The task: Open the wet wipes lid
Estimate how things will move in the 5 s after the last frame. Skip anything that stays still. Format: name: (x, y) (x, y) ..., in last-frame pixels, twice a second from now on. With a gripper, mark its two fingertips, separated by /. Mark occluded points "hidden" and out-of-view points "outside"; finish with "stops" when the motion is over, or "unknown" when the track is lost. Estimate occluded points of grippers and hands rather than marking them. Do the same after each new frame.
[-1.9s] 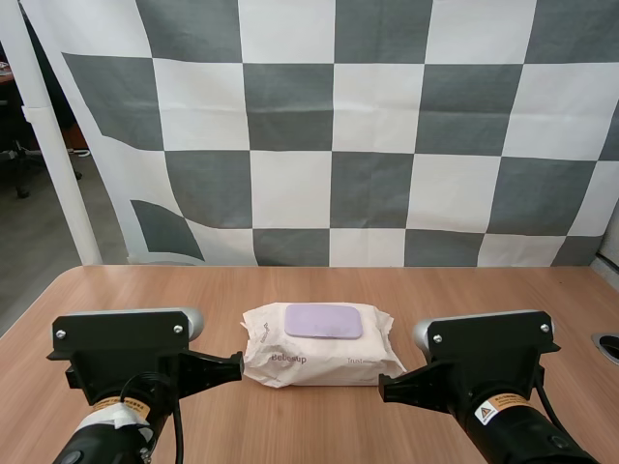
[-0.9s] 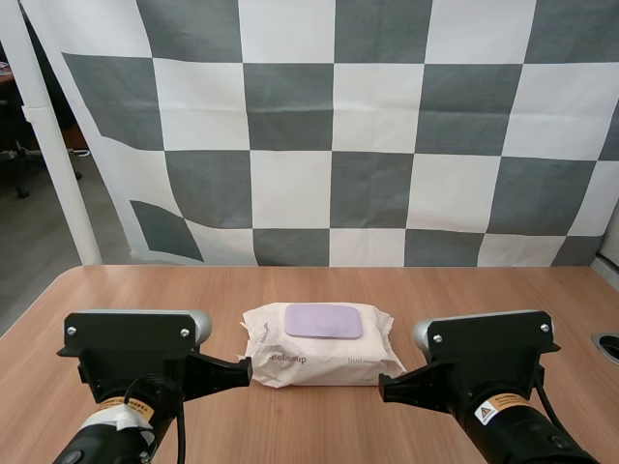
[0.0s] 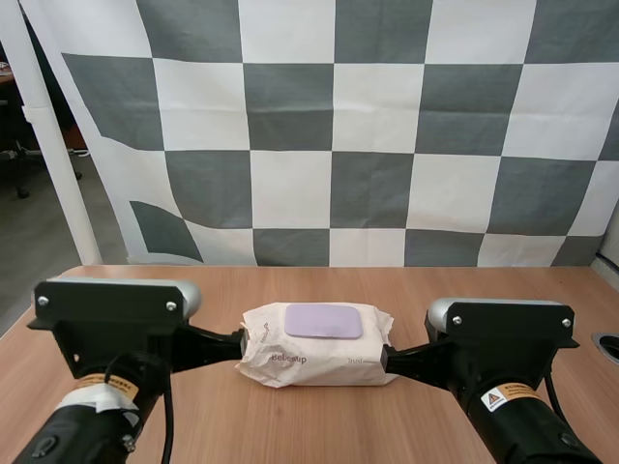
wet wipes pack with purple lid: (321, 344) (321, 344) (321, 344) (321, 344) (321, 344) (321, 344) (321, 344) (321, 344) (324, 348) (332, 348) (336, 343)
robot's left gripper: (187, 294)/(187, 294) (140, 197)/(140, 197) (112, 179)/(112, 179) (152, 186)/(152, 186) (196, 225)/(196, 225) (196, 263)/(232, 292) (230, 285)/(260, 319) (220, 324)/(249, 353) (251, 325)/(267, 363) (280, 335)/(293, 373) (297, 328)/(297, 329)
robot's right gripper: (435, 319)/(435, 319) (477, 204)/(477, 204) (490, 173)/(490, 173) (454, 217)/(454, 217) (431, 242)/(431, 242) (409, 269)/(454, 237) (417, 271)/(461, 236) (417, 272)/(462, 236) (413, 271)/(458, 237) (403, 280)/(449, 249) (389, 305)/(430, 269)

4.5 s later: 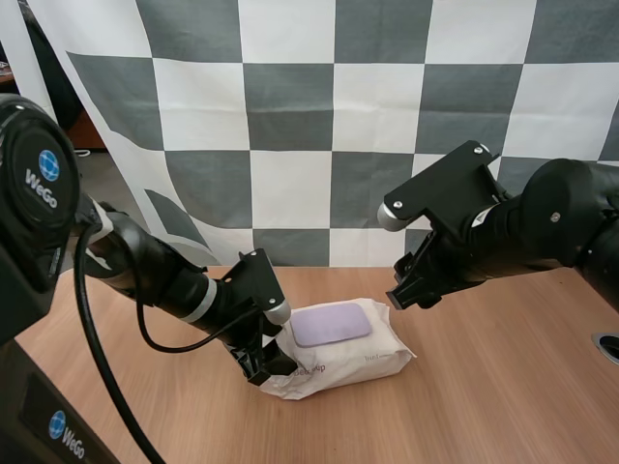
wet wipes pack with purple lid: (332, 348) (336, 343) (341, 338) (345, 334) (348, 336) (352, 338) (358, 339) (368, 345) stops
robot's left gripper: (280, 335)/(293, 373) (297, 328)/(297, 329) (283, 324)/(291, 344) (266, 315)/(278, 354) (287, 318)/(303, 357) (304, 339)/(321, 373) (318, 338)/(321, 344) (325, 340)/(326, 342) (325, 342)/(326, 344) (326, 344)/(327, 346) (326, 347)/(326, 349)
robot's right gripper: (403, 280)/(449, 249) (389, 305)/(430, 269) (388, 333)/(420, 289) (387, 332)/(420, 289) (387, 332)/(420, 289) (387, 333)/(420, 290) (385, 347)/(410, 298) (379, 344)/(392, 293) (372, 328)/(384, 282) (372, 302)/(372, 302) (368, 327)/(372, 308)

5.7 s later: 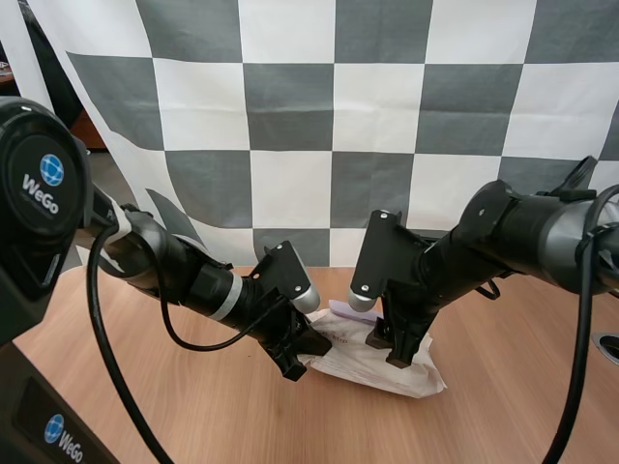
robot's left gripper: (326, 347)/(326, 349) (325, 349)/(326, 351) (325, 351)/(326, 353) (328, 352)/(328, 353) (327, 353)/(328, 354) (328, 351)/(328, 352) (327, 351)/(328, 352) (318, 352)/(319, 353) (309, 327)/(321, 366) (287, 272)/(303, 320) (295, 231)/(296, 232)
robot's right gripper: (374, 341)/(386, 294) (375, 318)/(376, 316) (375, 301)/(376, 301) (373, 282)/(373, 282) (366, 279)/(366, 279) (364, 296)/(364, 296) (364, 295)/(364, 295) (387, 223)/(387, 223) (399, 207)/(399, 207) (419, 175)/(419, 175) (438, 166)/(438, 166)

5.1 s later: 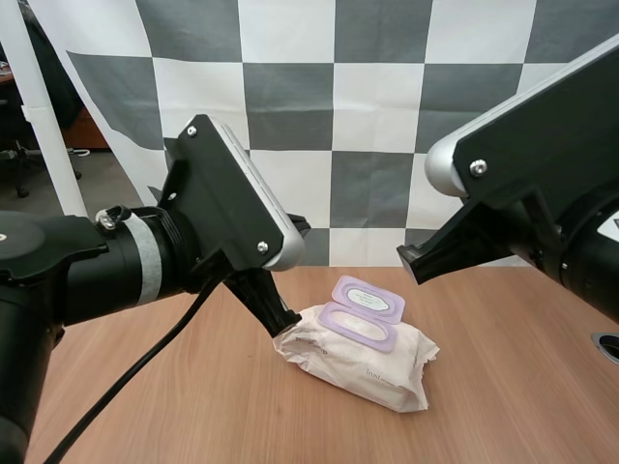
robot's left gripper: (298, 232)/(298, 232) (305, 285)/(305, 285) (267, 308)/(267, 309) (206, 335)/(206, 335) (175, 308)/(175, 308) (180, 311)/(180, 311) (175, 333)/(175, 333) (162, 324)/(162, 324) (188, 322)/(188, 322) (191, 322)/(191, 322) (195, 329)/(195, 329)
robot's right gripper: (451, 163)/(451, 163) (482, 219)/(482, 219) (491, 215)/(491, 215) (482, 276)/(482, 276) (468, 308)/(468, 308) (460, 319)/(460, 319) (439, 348)/(439, 348) (440, 348)/(440, 348) (427, 348)/(427, 348) (415, 349)/(415, 349) (414, 349)/(414, 349)

